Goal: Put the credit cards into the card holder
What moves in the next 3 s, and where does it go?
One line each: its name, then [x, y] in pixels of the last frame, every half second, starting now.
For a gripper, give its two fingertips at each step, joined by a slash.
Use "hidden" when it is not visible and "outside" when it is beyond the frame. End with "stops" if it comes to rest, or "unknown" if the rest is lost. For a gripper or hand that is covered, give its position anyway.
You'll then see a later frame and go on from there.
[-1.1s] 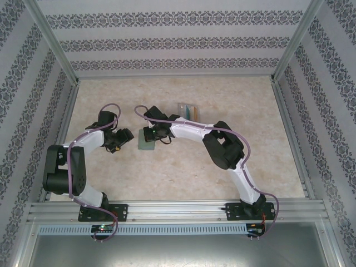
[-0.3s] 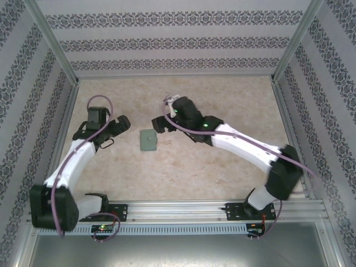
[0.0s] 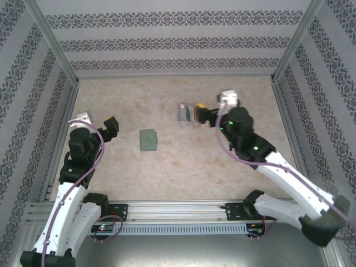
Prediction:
robot's left gripper: [92, 124]/[112, 118] [101, 136]/[121, 135] [104, 127]/[123, 126] stops
robot's right gripper: [200, 104]/[222, 100] [238, 132]/[260, 132] [234, 131]/[254, 130] [232, 125]/[251, 125] [232, 121]/[251, 121] stops

